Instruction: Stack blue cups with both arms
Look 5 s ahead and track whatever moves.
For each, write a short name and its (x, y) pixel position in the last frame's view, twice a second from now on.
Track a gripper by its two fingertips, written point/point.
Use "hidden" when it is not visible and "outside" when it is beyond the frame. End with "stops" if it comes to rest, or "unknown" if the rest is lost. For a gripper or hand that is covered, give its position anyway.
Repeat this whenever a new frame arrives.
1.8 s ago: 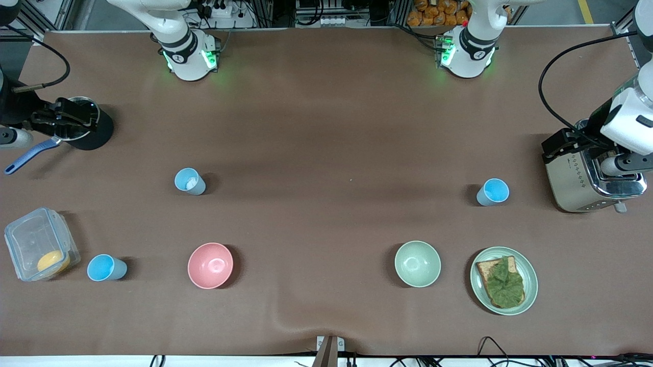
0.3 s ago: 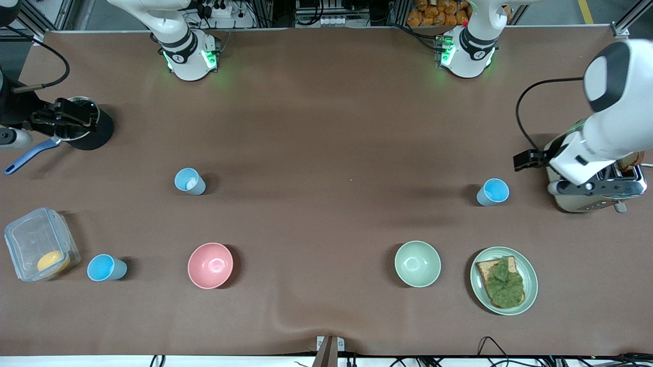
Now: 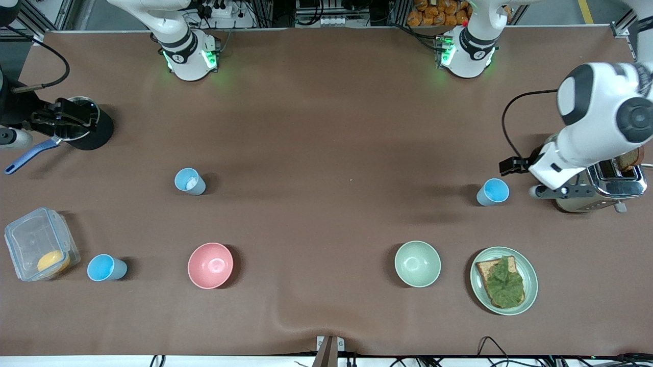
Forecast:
robot's left gripper: (503, 174)/(536, 174) (496, 177)/(527, 176) (495, 186)/(524, 185) (494, 191)/(522, 190) (492, 192)/(520, 191) (493, 192)/(521, 191) (493, 192)/(520, 191) (492, 192)/(520, 191) (491, 192)/(518, 191) (494, 193)/(510, 192) (501, 194)/(502, 194)
robot's right gripper: (56, 132)/(94, 129) (56, 132)/(94, 129) (56, 132)/(94, 129) (55, 133)/(94, 129) (56, 133)/(94, 130) (57, 135)/(96, 131) (63, 143)/(101, 139) (112, 173)/(144, 170) (142, 203)/(171, 200) (149, 202)/(176, 197) (153, 190)/(179, 185)

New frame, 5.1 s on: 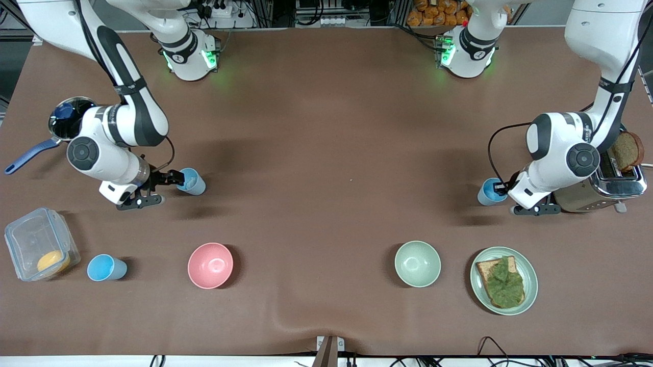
pale blue cup: (190, 181) (190, 181) (193, 179) (212, 174) (246, 169) (281, 164) (302, 161) stops
bright blue cup: (493, 193) (495, 195) (498, 194) (496, 192) (481, 191) (467, 190) (453, 188) (441, 185) (415, 177) (363, 158) (325, 152)
robot's left gripper: (501, 194)/(502, 194) (501, 194)/(502, 194) (508, 197)/(509, 197) (511, 195)/(513, 195) (502, 196)/(503, 196) (483, 194)/(484, 194) (463, 190)/(464, 190) (454, 187)/(456, 187) (423, 177)/(424, 177) (369, 156)/(371, 156) (337, 148)/(338, 148)
robot's right gripper: (154, 188)/(180, 183) (159, 185)/(181, 181) (178, 183)/(180, 182) (195, 177)/(195, 177) (263, 159)/(264, 159) (289, 158)/(290, 158) (291, 160)/(292, 160) (271, 163)/(291, 163) (221, 169)/(252, 174) (140, 159)/(173, 162) (91, 140)/(126, 141)

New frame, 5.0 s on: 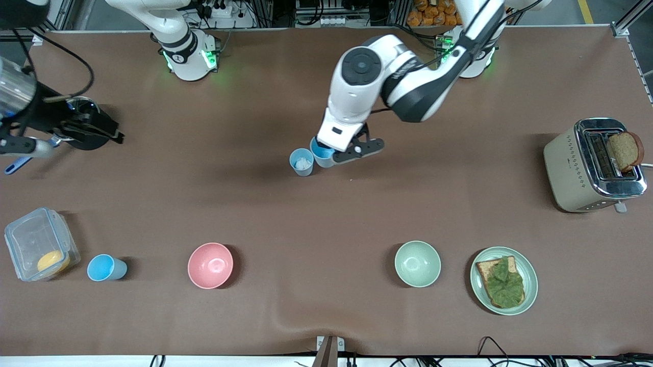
bright blue cup: (323, 152) (314, 150) (304, 149) (299, 149) (299, 152) stops
robot's left gripper: (336, 148)/(337, 147) (316, 140)/(317, 140) (309, 143)/(310, 143) (308, 144)/(309, 144) (309, 150)/(310, 149) (303, 155)/(311, 153) (302, 169)/(328, 158) (378, 188)/(408, 172) (462, 206)/(493, 187) (502, 203)/(535, 186) (543, 180)/(583, 171)
robot's right gripper: (88, 139)/(123, 140) (74, 138)/(111, 140) (66, 138)/(104, 141) (62, 140)/(100, 143) (63, 141)/(101, 144) (62, 141)/(101, 144) (62, 143)/(101, 145) (59, 144)/(98, 146) (52, 144)/(92, 145) (57, 141)/(96, 142) (58, 140)/(97, 140)

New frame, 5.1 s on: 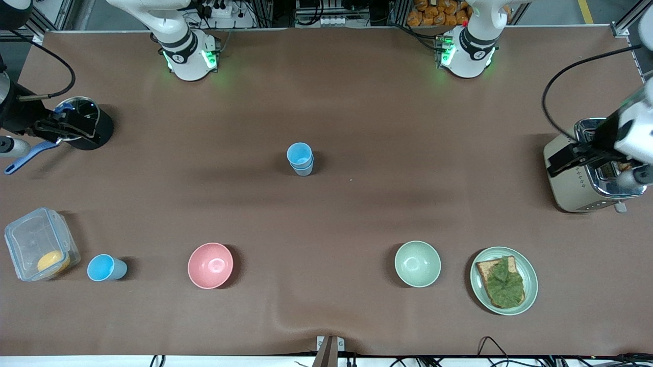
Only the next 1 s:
robot's left gripper: (551, 175)/(590, 166) (565, 158)/(606, 151) (556, 147)/(598, 142)

